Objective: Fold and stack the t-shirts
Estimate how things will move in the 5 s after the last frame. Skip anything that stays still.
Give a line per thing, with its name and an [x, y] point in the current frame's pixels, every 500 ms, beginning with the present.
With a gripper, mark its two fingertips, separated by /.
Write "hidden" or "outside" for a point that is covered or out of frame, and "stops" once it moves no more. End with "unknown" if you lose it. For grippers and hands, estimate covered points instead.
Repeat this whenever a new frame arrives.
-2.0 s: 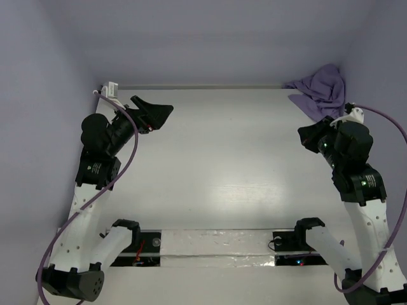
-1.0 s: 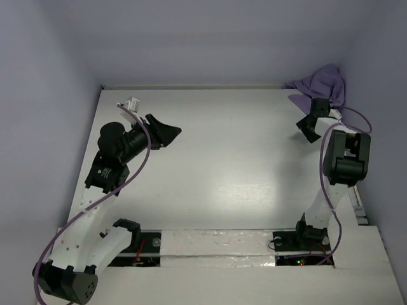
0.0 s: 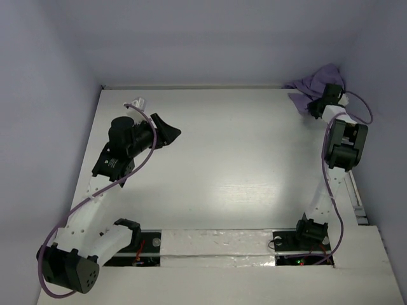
purple t-shirt: [320, 92] [265, 65] [230, 153] [223, 171] [224, 172] [224, 172] [223, 171] [228, 78] [215, 79] [198, 144] [204, 146]
robot's left gripper: [172, 132]/[180, 130] [147, 115]/[156, 110] [152, 131]/[163, 125] [162, 157]/[176, 153] [163, 142]/[175, 140] [163, 138]/[173, 136] [167, 141]/[168, 141] [155, 34]/[156, 33] [105, 64]/[107, 63] [135, 156]/[136, 155] [135, 153]/[136, 152]
robot's right gripper: [308, 107]/[308, 107] [291, 6]/[291, 6] [270, 113]/[270, 113] [273, 121]/[273, 121] [271, 133]/[271, 133] [269, 145]/[269, 145] [269, 144]/[269, 144] [283, 38]/[283, 38] [280, 81]/[280, 81] [266, 161]/[266, 161] [280, 151]/[286, 157]

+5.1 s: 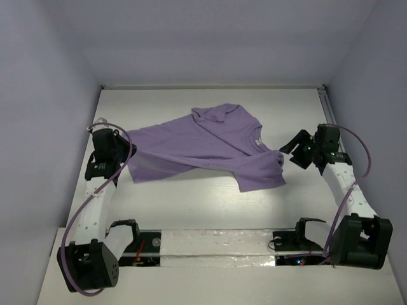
purple t-shirt: [205, 147] [203, 146] [203, 146] [203, 147] [208, 141] [210, 139] [210, 139] [210, 139] [210, 139] [232, 113] [245, 108]
robot's left gripper: [133, 147]/[134, 146] [138, 158]/[139, 157] [145, 168]/[147, 167] [142, 159]/[144, 158] [135, 131]/[136, 130] [140, 112]/[142, 111] [146, 119]/[148, 118] [147, 123]/[149, 123] [147, 124]/[149, 123] [111, 32]/[113, 31] [67, 18]/[69, 17]
robot's right gripper: [280, 150]/[289, 159] [283, 173]/[283, 173] [265, 119]/[277, 126] [249, 121]/[249, 121] [269, 97]/[278, 110] [273, 176]/[278, 181] [261, 197]/[269, 200] [259, 187]/[265, 190] [263, 186]/[263, 186] [355, 52]/[355, 52] outside

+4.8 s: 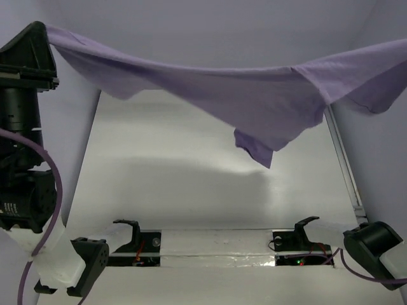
purple t-shirt: [256, 91] [228, 134] [220, 99] [221, 74] [211, 129] [209, 135] [208, 131] [207, 128] stops
robot's left gripper: [45, 17]/[47, 16] [125, 51]/[126, 50] [126, 29]/[128, 28] [115, 77]/[117, 76] [139, 164]/[140, 163] [129, 151]/[131, 150] [133, 146]/[134, 145] [133, 136]/[134, 135] [118, 146]/[128, 137] [126, 166]/[134, 156] [131, 160]/[132, 159]
robot's right gripper: outside [323, 10]/[323, 10] [321, 13]/[321, 13] [314, 76]/[314, 76] [278, 181]/[278, 181] [281, 147]/[281, 147] [266, 114]/[266, 114] [263, 104]/[263, 104] [269, 115]/[269, 115] [282, 157]/[288, 165] [280, 152]/[280, 152]

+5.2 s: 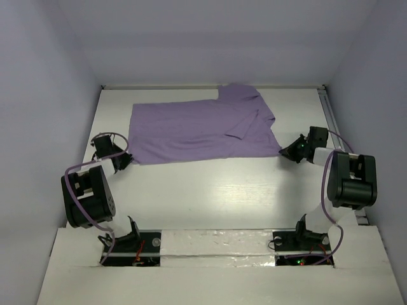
purple t-shirt: [206, 128] [212, 135] [217, 140] [221, 144] [221, 144] [221, 144] [221, 144] [221, 144] [221, 145] [221, 148] [220, 148]
robot's left gripper: [131, 159]/[132, 158] [133, 173]/[134, 172] [123, 177]/[137, 158] [171, 151]/[172, 150] [171, 160]/[172, 159] [171, 159]/[172, 159] [171, 161]/[172, 161] [177, 163]/[178, 163] [182, 171]/[184, 170] [179, 184]/[180, 183] [151, 100]/[154, 98]
robot's right gripper: [281, 152]/[281, 152] [295, 166]/[295, 166] [300, 160]/[309, 171] [261, 153]/[267, 158] [256, 157]/[259, 159] [255, 157]/[255, 157] [243, 134]/[243, 134] [232, 135]/[242, 138] [252, 174]/[252, 174] [257, 188]/[257, 188] [248, 149]/[248, 149]

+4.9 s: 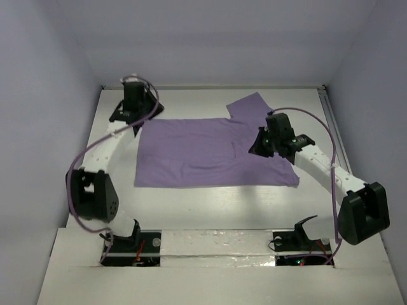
purple t-shirt: [220, 148] [220, 148] [220, 148] [220, 148] [220, 148] [220, 148] [220, 148] [220, 149] [217, 152] [214, 156] [219, 163]
robot's left gripper: [160, 110]/[163, 108] [144, 119]/[151, 116] [142, 121]/[149, 118] [145, 119]/[147, 119] [147, 121]/[148, 120] [150, 120]/[151, 119] [150, 120]/[151, 119] [149, 119]/[150, 118] [141, 122]/[142, 122] [136, 121]/[137, 120] [135, 146]/[136, 145]
robot's right gripper: [249, 152]/[249, 152] [246, 153]/[246, 153] [246, 158]/[246, 158] [241, 145]/[242, 145] [258, 87]/[267, 91] [255, 89]/[261, 95] [254, 93]/[255, 94] [257, 100]/[257, 100] [268, 119]/[268, 119] [277, 129]/[277, 129] [280, 163]/[280, 163]

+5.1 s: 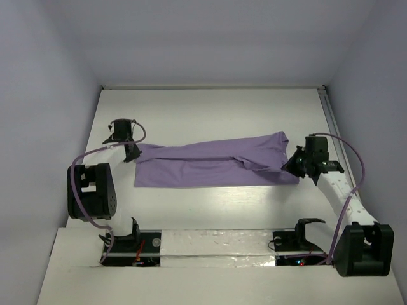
robot's left gripper: [134, 157]/[135, 156] [127, 154]/[139, 147] [142, 152]/[148, 149] [144, 150]/[149, 148] [145, 154]/[150, 152] [146, 147]/[150, 145] [150, 139]/[155, 138] [140, 136]/[149, 132] [137, 142]/[146, 139] [132, 146]/[142, 141] [142, 148]/[144, 147]
robot's right gripper: [283, 167]/[283, 167] [286, 164]/[290, 166] [245, 170]/[252, 171] [245, 167]/[251, 168] [250, 167]/[250, 167] [246, 176]/[246, 176] [262, 146]/[262, 146] [277, 139]/[282, 142] [280, 136]/[280, 136] stops

